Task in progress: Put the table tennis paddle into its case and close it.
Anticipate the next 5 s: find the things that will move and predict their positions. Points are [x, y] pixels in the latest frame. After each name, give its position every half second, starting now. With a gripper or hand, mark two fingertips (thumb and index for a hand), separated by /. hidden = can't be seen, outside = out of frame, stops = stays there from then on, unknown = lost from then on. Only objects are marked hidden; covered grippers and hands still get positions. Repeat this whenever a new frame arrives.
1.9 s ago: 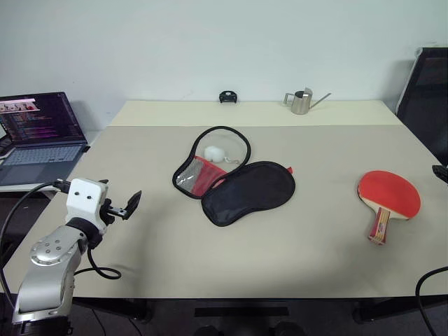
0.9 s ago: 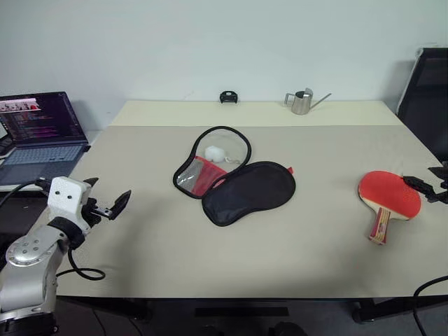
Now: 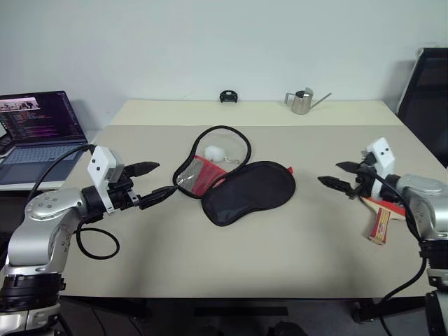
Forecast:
red table tennis paddle: [389, 202] [389, 202] [384, 200] [378, 198] [384, 200] stops
red and black paddle case: [232, 178] [232, 178] [228, 178] [225, 178] [233, 178] [247, 176] [251, 173] [252, 169] [254, 172] stops
left gripper: [160, 165]/[178, 187] [167, 167]/[183, 190] [172, 170]/[186, 194] [173, 173]/[186, 197] [176, 179]/[188, 204] [184, 184]/[195, 209] [191, 185]/[202, 211] [195, 185]/[206, 210] [201, 183]/[210, 209] stops
right gripper: [317, 178]/[335, 165] [288, 200]/[304, 191] [267, 206]/[280, 201] [258, 199]/[263, 196] [268, 199]/[270, 196] [286, 191]/[288, 188] [291, 177]/[292, 174] [287, 154]/[285, 147] [301, 147]/[303, 124] [293, 177]/[312, 149] [281, 194]/[301, 168]

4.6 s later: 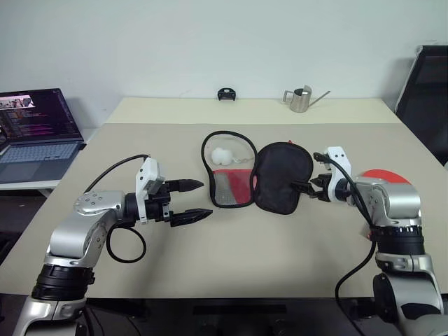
red table tennis paddle: [386, 201] [386, 201] [386, 201] [386, 201] [386, 201] [389, 201] [388, 201] [386, 201] [385, 201] [374, 194] [351, 172]
left gripper: [204, 184]/[214, 211] [204, 184]/[214, 210] [204, 183]/[214, 209] [204, 183]/[214, 209] [204, 183]/[214, 209] [208, 183]/[217, 210] [224, 178]/[230, 209] [237, 176]/[240, 208] [235, 176]/[239, 207] [233, 177]/[237, 208] [223, 176]/[230, 206]
right gripper: [290, 184]/[313, 155] [278, 196]/[298, 171] [278, 202]/[284, 193] [295, 188]/[299, 184] [298, 183]/[301, 164] [314, 169]/[325, 146] [341, 190]/[374, 185] [361, 212]/[405, 220] [370, 216]/[391, 221] [367, 211]/[380, 214] [345, 189]/[357, 192]

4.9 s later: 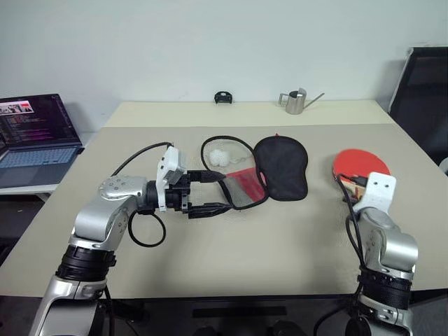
red table tennis paddle: [362, 177] [307, 152] [294, 156] [281, 160] [281, 160] [283, 161] [288, 161] [290, 161] [292, 162] [294, 162] [291, 161]
red and black paddle case: [255, 171] [255, 171] [255, 171] [255, 171] [255, 171] [257, 170] [261, 170] [265, 169] [279, 167] [293, 165] [291, 167]
white plush zipper charm: [219, 158] [219, 158] [219, 158] [219, 158] [219, 158] [221, 157] [224, 156] stops
left gripper: [226, 176]/[232, 206] [209, 177]/[218, 204] [210, 176]/[220, 204] [211, 176]/[221, 204] [209, 174]/[220, 200] [191, 163]/[208, 183] [185, 160]/[206, 173] [205, 163]/[226, 174] [236, 156]/[257, 168] [267, 150]/[288, 162] [257, 137]/[275, 152]
right gripper: [355, 194]/[367, 197] [304, 170]/[316, 172] [293, 174]/[305, 175] [281, 178]/[293, 178] [273, 175]/[298, 173] [273, 169]/[305, 161] [287, 170]/[312, 154] [298, 175]/[317, 155] [308, 171]/[328, 151] [318, 168]/[339, 148] [314, 167]/[337, 153]

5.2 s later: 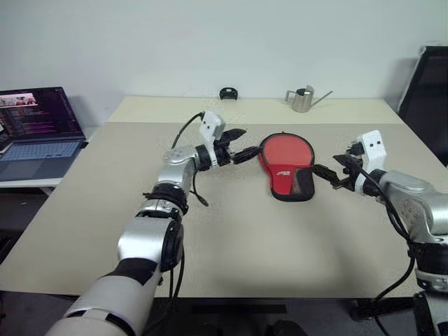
red table tennis paddle: [288, 160] [287, 160] [284, 160] [277, 160] [276, 160] [276, 160] [279, 161] [279, 161] [279, 161] [277, 162] [275, 165]
red and black paddle case: [288, 167] [286, 166] [283, 166] [277, 165] [277, 165] [278, 165] [280, 166] [280, 166] [280, 167] [278, 167] [276, 170]
left gripper: [246, 131]/[262, 148] [243, 129]/[258, 150] [237, 127]/[251, 150] [227, 127]/[241, 149] [224, 130]/[237, 153] [216, 133]/[230, 154] [201, 156]/[212, 178] [201, 164]/[211, 186] [204, 165]/[214, 187] [211, 160]/[221, 183] [207, 167]/[215, 192]
right gripper: [309, 167]/[333, 156] [300, 171]/[317, 159] [292, 172]/[303, 160] [286, 173]/[292, 160] [286, 175]/[288, 166] [287, 176]/[288, 168] [288, 177]/[290, 171] [288, 176]/[290, 171] [288, 175]/[296, 161] [286, 174]/[293, 161] [284, 179]/[288, 171]

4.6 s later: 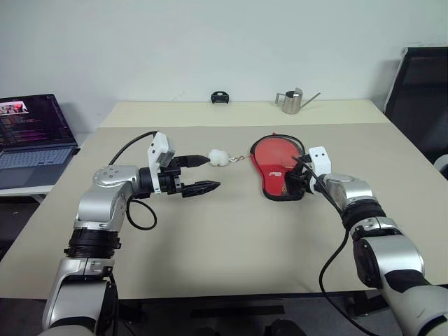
red table tennis paddle: [277, 162] [274, 165] [272, 169] [262, 190] [262, 212] [267, 225] stops
red and black paddle case: [278, 167] [276, 170] [273, 174] [263, 197] [264, 223] [268, 237] stops
white plush zipper charm: [218, 158] [218, 158] [218, 158] [221, 157] [225, 170] [230, 178] stops
left gripper: [211, 160]/[221, 183] [206, 169]/[213, 194] [201, 179]/[206, 204] [199, 197]/[200, 225] [208, 223]/[204, 257] [214, 224]/[208, 258] [215, 224]/[209, 258] [217, 223]/[212, 257] [221, 223]/[216, 257] [215, 203]/[219, 231] [209, 182]/[222, 204]
right gripper: [286, 175]/[291, 165] [283, 180]/[287, 173] [281, 186]/[284, 181] [276, 212]/[278, 208] [277, 242]/[280, 237] [282, 257]/[285, 251] [279, 258]/[287, 250] [280, 246]/[295, 236] [288, 218]/[313, 208] [270, 219]/[292, 203] [260, 227]/[276, 207]

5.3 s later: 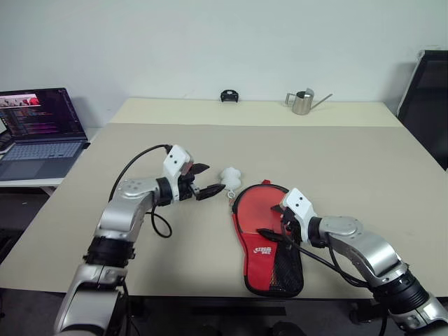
white plush zipper charm: [231, 178] [229, 178] [230, 178] [227, 181] [226, 188] [229, 186] [239, 176] [246, 174] [250, 174] hidden hidden
white VR controller: hidden hidden hidden hidden hidden hidden hidden hidden hidden [42, 145] [74, 138]
left gripper: [210, 167]/[226, 185] [221, 171]/[237, 185] [229, 176]/[240, 184] [229, 182]/[235, 187] [229, 189]/[235, 193] [231, 188]/[236, 192] [240, 179]/[246, 183] [246, 176]/[251, 181] [252, 173]/[257, 177] [261, 165]/[266, 169] [270, 160]/[274, 165]
right gripper: [255, 230]/[270, 208] [252, 231]/[267, 208] [251, 230]/[266, 209] [252, 226]/[269, 207] [252, 223]/[270, 205] [246, 224]/[265, 205] [242, 223]/[261, 205] [241, 223]/[260, 206] [244, 226]/[264, 211] [248, 231]/[269, 218] [249, 237]/[271, 225]
human hand: outside outside outside outside outside outside outside outside outside [50, 126]/[55, 127] [76, 120]/[80, 118]

